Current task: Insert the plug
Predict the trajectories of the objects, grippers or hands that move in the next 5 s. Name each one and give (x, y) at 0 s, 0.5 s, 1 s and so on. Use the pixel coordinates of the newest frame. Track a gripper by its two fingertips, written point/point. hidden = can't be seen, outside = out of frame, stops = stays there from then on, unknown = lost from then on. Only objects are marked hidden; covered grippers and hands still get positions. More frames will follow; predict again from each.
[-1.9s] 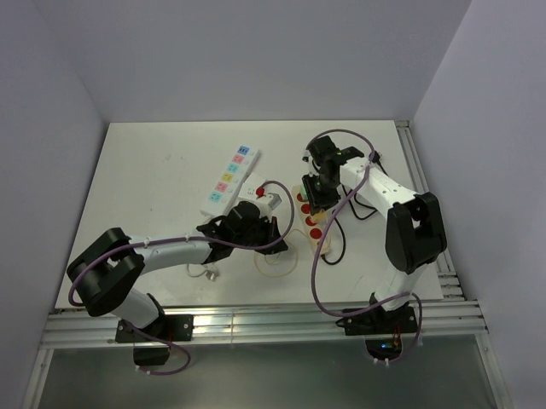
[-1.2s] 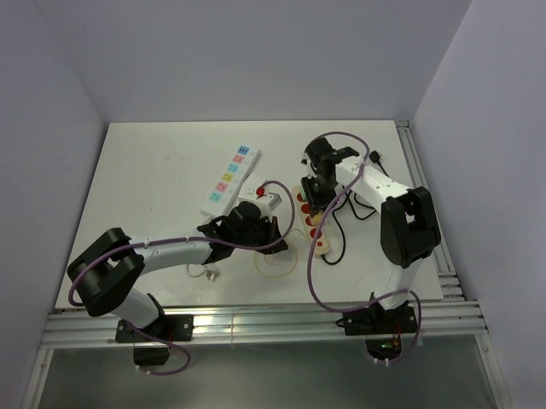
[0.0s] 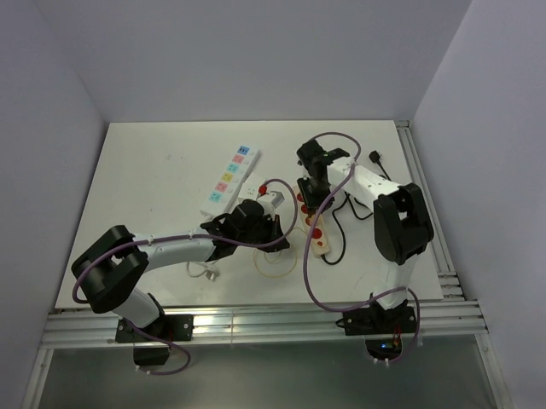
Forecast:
beige power strip with red sockets: (311, 220) (311, 220) (311, 220) (311, 220) (311, 220) (311, 220) (311, 220) (313, 211) (334, 178) (353, 159) (353, 161)
thin yellow cable: (277, 254) (277, 254) (276, 253) (275, 252) (269, 242) (267, 225) (268, 213) (276, 200) (302, 170) (315, 157) (315, 158)
robot's left gripper: (289, 245)/(289, 245) (287, 244)/(287, 244) (286, 244)/(286, 244) (285, 242)/(285, 242) (275, 226)/(275, 226) (270, 197)/(270, 197) (271, 192)/(271, 192) (276, 183)/(276, 183) (309, 152)/(309, 152) (321, 139)/(324, 139) (310, 138)/(316, 137)
robot's right gripper: (310, 216)/(319, 214) (310, 216)/(318, 214) (302, 220)/(327, 213) (300, 199)/(327, 194) (320, 213)/(345, 216) (312, 238)/(336, 241) (309, 246)/(333, 248) (308, 241)/(324, 241) (323, 188)/(337, 192) (347, 171)/(360, 176) (342, 173)/(356, 178)

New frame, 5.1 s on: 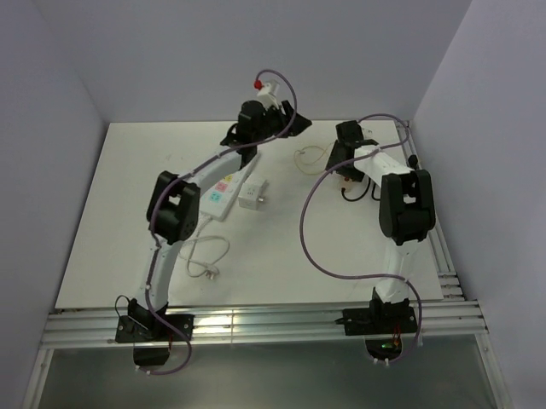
white power strip with coloured sockets: (230, 181) (230, 181) (230, 181) (230, 181) (230, 181) (230, 181) (232, 182) (235, 182) (242, 192) (249, 204) (252, 211)
white cube plug adapter: (251, 195) (251, 195) (251, 195) (251, 195) (250, 196) (267, 206) (286, 200) (293, 197) (295, 200) (293, 202) (286, 203)
small white charger: (255, 181) hidden hidden hidden hidden (255, 181) (256, 182) (259, 183) (268, 187) (276, 190) hidden
robot's left gripper: (300, 123)/(310, 123) (208, 126)/(229, 116) (188, 170)/(209, 157) (190, 193)/(211, 180) (193, 196)/(214, 183) (199, 194)/(219, 182) (212, 192)/(235, 185) (215, 191)/(241, 188) (220, 192)/(243, 189) (230, 223)/(256, 221) (228, 205)/(255, 203)
robot's right gripper: (334, 172)/(354, 180) (320, 183)/(346, 189) (260, 176)/(288, 176) (241, 186)/(268, 185) (237, 196)/(262, 195) (249, 204)/(273, 203) (279, 191)/(302, 194) (282, 193)/(304, 196) (284, 194)/(305, 197) (282, 196)/(304, 199) (274, 199)/(292, 201)

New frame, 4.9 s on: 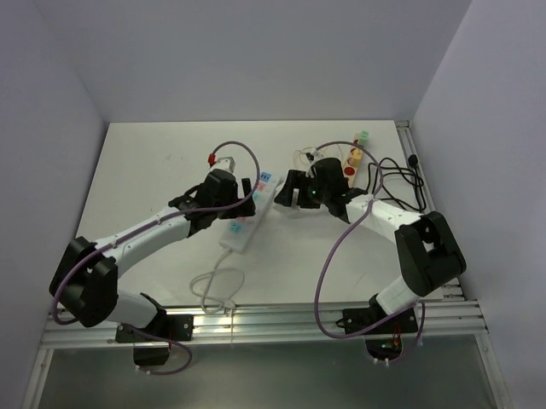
white cube plug adapter: (288, 203) (276, 208) (263, 212) (247, 211) (240, 209) (237, 210) (237, 209) (238, 206) (241, 210) (246, 212) (248, 213)
robot's left gripper: (226, 209)/(254, 206) (222, 211)/(248, 207) (219, 214)/(243, 209) (221, 216)/(242, 214) (221, 216)/(243, 214) (220, 214)/(243, 211) (223, 213)/(240, 211) (222, 209)/(239, 209) (227, 212)/(243, 214) (240, 214)/(252, 219) (243, 213)/(253, 219)
robot's right gripper: (276, 199)/(295, 200) (264, 199)/(279, 200) (248, 210)/(264, 211) (236, 202)/(252, 209) (229, 202)/(244, 213) (223, 203)/(238, 214) (222, 202)/(237, 215) (220, 200)/(236, 213) (232, 191)/(250, 202) (260, 186)/(271, 189) (260, 201)/(260, 204)

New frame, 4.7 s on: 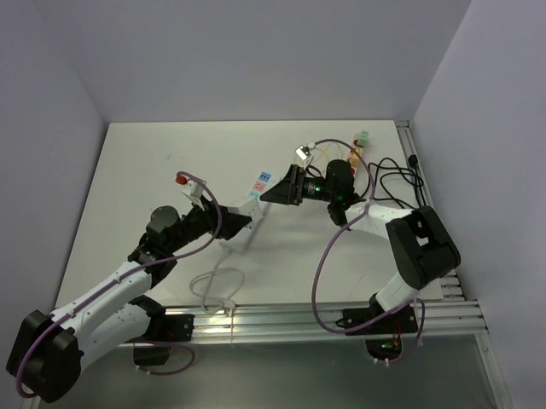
robot's left gripper: (239, 211)/(250, 217) (242, 215)/(253, 220) (244, 215)/(254, 220) (246, 213)/(255, 217) (246, 208)/(253, 213) (247, 214)/(253, 219) (247, 219)/(251, 226) (250, 222)/(252, 232) (243, 216)/(252, 229) (208, 194)/(227, 199) (219, 204)/(232, 201)
robot's right gripper: (261, 196)/(267, 197) (258, 203)/(258, 211) (253, 210)/(252, 214) (254, 208)/(253, 212) (255, 208)/(256, 202) (252, 213)/(255, 204) (249, 222)/(251, 209) (250, 229)/(249, 217) (251, 225)/(254, 212) (249, 222)/(256, 210) (241, 227)/(250, 216)

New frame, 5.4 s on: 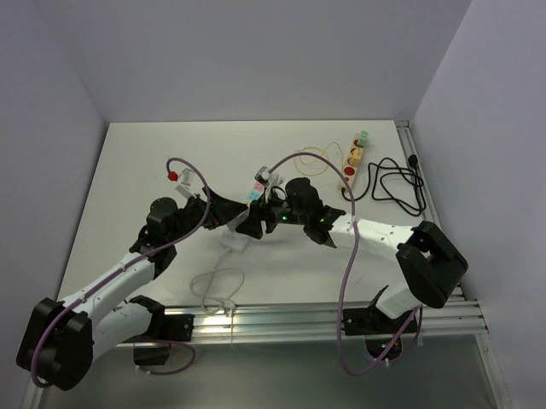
white cube plug adapter: (239, 222) (236, 224) (238, 220) (239, 217) (238, 216) (237, 216) (227, 218) (230, 226) (230, 224) stops
robot's left gripper: (234, 209)/(246, 205) (233, 204)/(244, 198) (219, 203)/(230, 192) (228, 210)/(234, 200) (231, 205)/(234, 201) (230, 206)/(234, 202) (219, 209)/(223, 204) (217, 214)/(221, 210) stops
robot's right gripper: (236, 228)/(246, 217) (233, 231)/(243, 219) (234, 225)/(246, 214) (235, 221)/(248, 209) (234, 219)/(247, 208) (232, 220)/(246, 209) (224, 224)/(237, 212) (226, 234)/(238, 221) (228, 230)/(241, 217) (225, 227)/(237, 214) (221, 225)/(234, 213)

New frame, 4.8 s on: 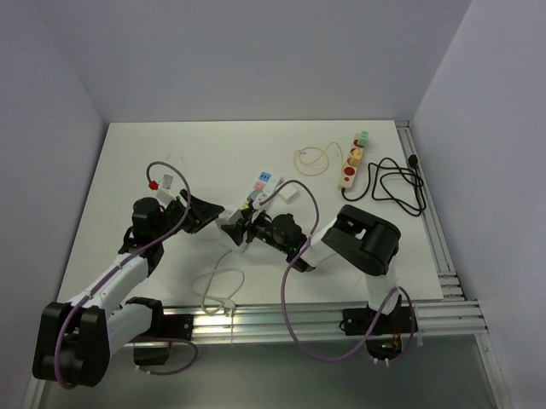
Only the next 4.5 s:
white cube plug adapter: (228, 222) (228, 222) (227, 221) (228, 215) (229, 210) (229, 211) (230, 217) stops

